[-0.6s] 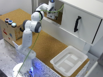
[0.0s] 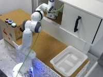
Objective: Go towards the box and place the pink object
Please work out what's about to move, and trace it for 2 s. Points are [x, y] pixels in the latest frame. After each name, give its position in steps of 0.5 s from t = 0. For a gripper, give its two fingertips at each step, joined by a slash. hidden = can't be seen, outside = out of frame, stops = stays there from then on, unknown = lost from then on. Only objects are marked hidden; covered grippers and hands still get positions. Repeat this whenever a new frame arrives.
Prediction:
pink block: hidden hidden hidden [55, 27] [61, 35]
gripper: [53, 16]/[50, 15] [52, 15]/[50, 14] [53, 18]/[51, 17] [57, 25]/[56, 24] [63, 33]/[62, 32]

